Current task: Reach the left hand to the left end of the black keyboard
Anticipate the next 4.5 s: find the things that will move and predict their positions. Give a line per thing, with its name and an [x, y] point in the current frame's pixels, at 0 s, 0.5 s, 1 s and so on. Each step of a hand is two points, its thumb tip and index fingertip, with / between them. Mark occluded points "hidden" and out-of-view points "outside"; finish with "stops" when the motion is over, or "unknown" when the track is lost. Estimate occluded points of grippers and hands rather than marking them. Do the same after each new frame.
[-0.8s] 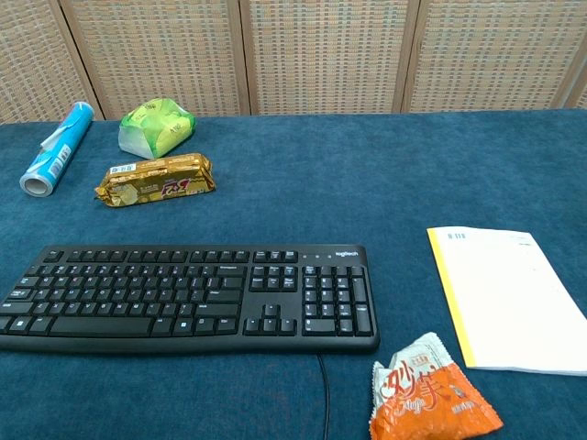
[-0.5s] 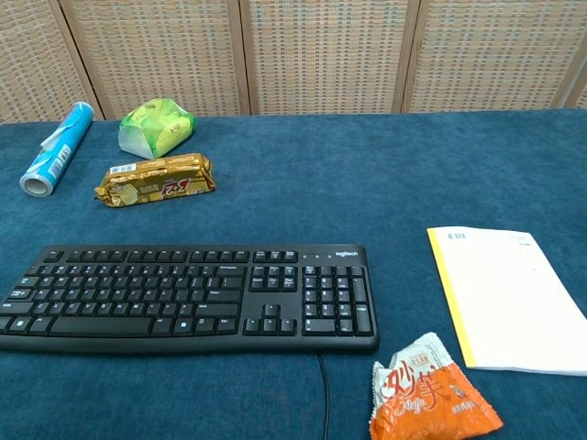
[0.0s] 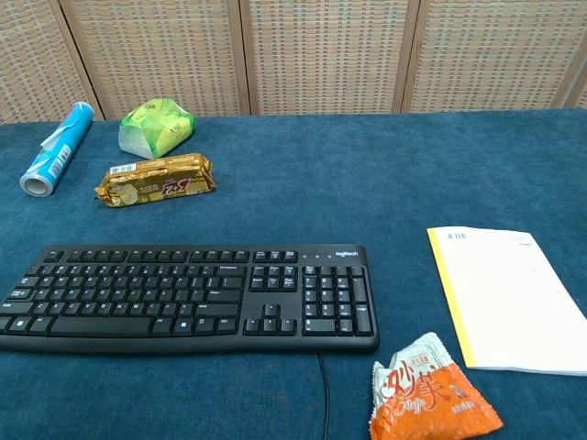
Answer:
left robot hand: outside outside outside outside outside [2, 271]/[87, 226] [11, 284]/[94, 242] [13, 289]/[94, 249] [11, 291]/[91, 252] [11, 295]/[90, 254]

